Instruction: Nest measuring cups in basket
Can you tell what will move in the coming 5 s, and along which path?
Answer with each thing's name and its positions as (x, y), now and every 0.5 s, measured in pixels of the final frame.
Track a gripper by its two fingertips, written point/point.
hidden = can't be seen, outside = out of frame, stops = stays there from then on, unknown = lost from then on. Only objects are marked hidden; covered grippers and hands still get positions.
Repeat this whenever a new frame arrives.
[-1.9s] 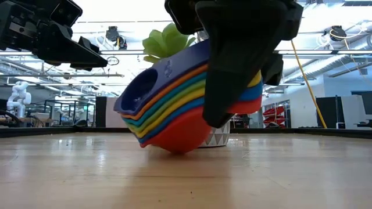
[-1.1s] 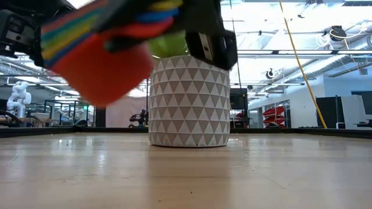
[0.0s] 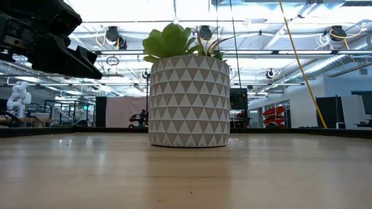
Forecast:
robot's left gripper: (101, 77)/(92, 75) (98, 79)/(88, 77) (96, 84)/(86, 82) (96, 82)/(87, 79) (100, 80)/(92, 76) (107, 80)/(101, 76) (112, 75)/(107, 70) (112, 74)/(106, 70) (109, 74)/(103, 69) stops
robot's right gripper: outside (170, 2)/(171, 4) (186, 46)/(186, 48) (192, 60)/(192, 61) (192, 78)/(191, 79) (188, 86)/(188, 87) (188, 88)/(188, 89) (185, 92)/(185, 93) (178, 102)/(178, 103) (179, 108)/(179, 109) (183, 114)/(183, 116)

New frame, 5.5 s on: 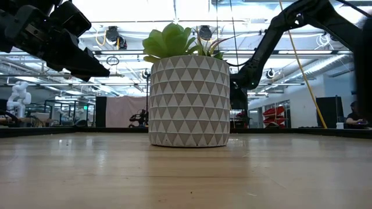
robot's right gripper: (182, 112)/(184, 118) (183, 113)/(186, 120) (184, 112)/(189, 126) (186, 115)/(192, 129) (188, 107)/(194, 120) (192, 113)/(199, 124) (192, 113)/(199, 123) (195, 110)/(201, 119) (192, 108)/(197, 116) (194, 107)/(199, 112) (195, 90)/(199, 93)

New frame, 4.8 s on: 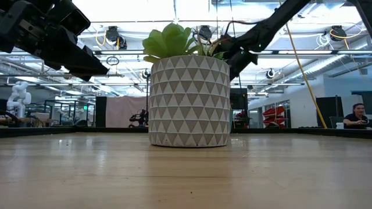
robot's left gripper: (107, 72)/(100, 66) (108, 70)/(101, 65) (119, 60)/(113, 54) (122, 55)/(117, 50) (133, 58)/(132, 54) (135, 55)/(135, 51) (135, 56)/(135, 53) stops
robot's right gripper: (198, 99)/(202, 103) (183, 73)/(184, 73) (191, 74)/(195, 73) (183, 76)/(184, 76) (185, 102)/(185, 102) (182, 114)/(182, 114) (186, 123)/(186, 123) (192, 121)/(192, 121) (199, 118)/(199, 118) (195, 115)/(195, 115) (192, 117)/(192, 117)

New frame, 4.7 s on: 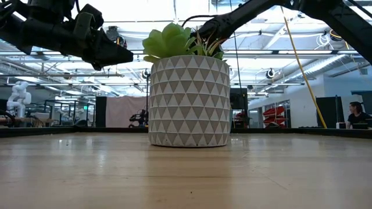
robot's left gripper: (134, 59)/(134, 56) (134, 60)/(134, 57) (134, 61)/(134, 57) (127, 49)/(126, 45) (101, 24)/(97, 19) (96, 48)/(93, 44) (96, 61)/(92, 56) (95, 62)/(91, 57) (97, 64)/(94, 60) (95, 61)/(94, 60) (93, 62)/(93, 62)
robot's right gripper: (188, 115)/(188, 115) (194, 114)/(194, 114) (210, 86)/(210, 86) (251, 61)/(251, 61) (274, 20)/(274, 20) (278, 40)/(278, 40) (281, 46)/(281, 46) (282, 48)/(282, 48) (282, 43)/(282, 43) (279, 51)/(279, 51) (277, 52)/(277, 52)

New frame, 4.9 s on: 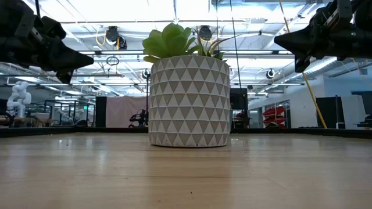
robot's left gripper: (93, 62)/(93, 62) (90, 61)/(90, 61) (85, 65)/(85, 65) (87, 58)/(85, 55) (85, 59)/(83, 56) (86, 50)/(84, 48) (89, 46)/(87, 44) (91, 52)/(89, 50) stops
robot's right gripper: (277, 51)/(277, 51) (282, 40)/(282, 40) (289, 46)/(289, 46) (289, 47)/(289, 47) (292, 56)/(292, 56) (296, 56)/(296, 56) stops

